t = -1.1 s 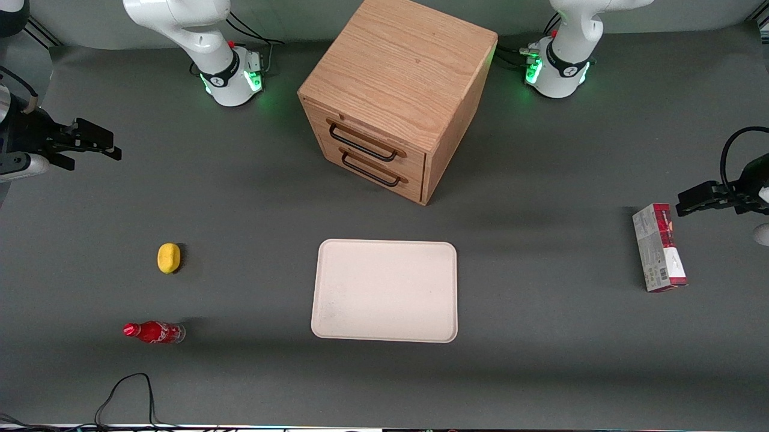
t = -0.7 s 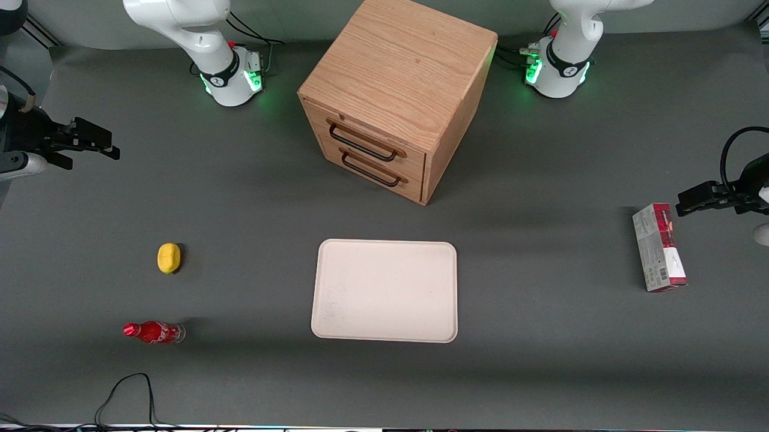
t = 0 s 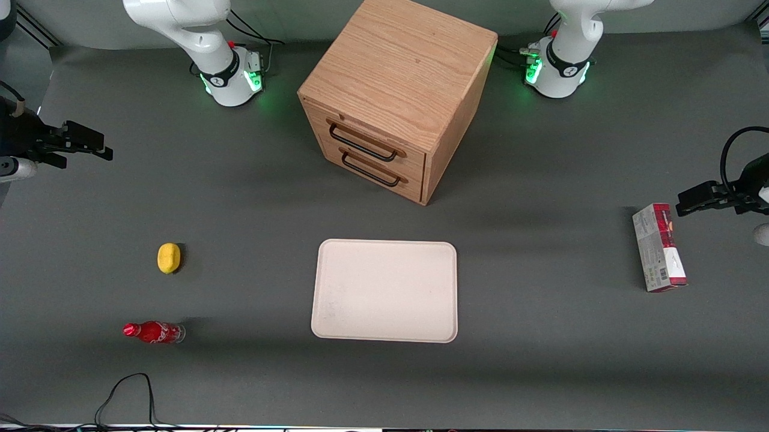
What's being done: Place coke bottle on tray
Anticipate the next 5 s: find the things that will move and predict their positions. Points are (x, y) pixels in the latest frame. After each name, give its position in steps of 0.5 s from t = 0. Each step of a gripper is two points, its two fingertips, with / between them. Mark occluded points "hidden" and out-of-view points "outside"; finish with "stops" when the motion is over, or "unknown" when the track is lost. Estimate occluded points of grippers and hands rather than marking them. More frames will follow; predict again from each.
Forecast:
red coke bottle: (155, 332) (155, 332) (155, 332) (155, 332) (155, 332) (155, 332) (155, 332) (155, 332) (152, 325) (140, 297) (128, 269)
gripper: (68, 164)/(111, 156) (61, 172)/(105, 165) (51, 241)/(95, 237) (60, 312)/(100, 311) (85, 326)/(125, 324) (104, 329)/(141, 326) (109, 337)/(146, 334) (117, 335)/(152, 332) (131, 335)/(143, 333) (128, 335)/(141, 334) (93, 284)/(107, 282)

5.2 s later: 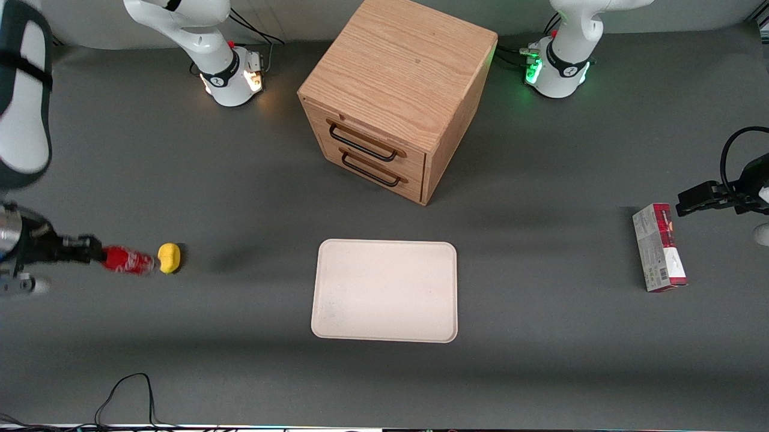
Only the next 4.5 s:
red coke bottle: (125, 260) (185, 260) (245, 260) (286, 280) (320, 305) (322, 307) stops
gripper: (91, 256)/(105, 254) (112, 221)/(125, 219) (197, 241)/(212, 241) (278, 281)/(291, 284) (299, 300)/(311, 302) (305, 304)/(317, 306) (301, 305)/(321, 308) (291, 304)/(327, 310) (255, 296)/(294, 300) (187, 246)/(228, 247)

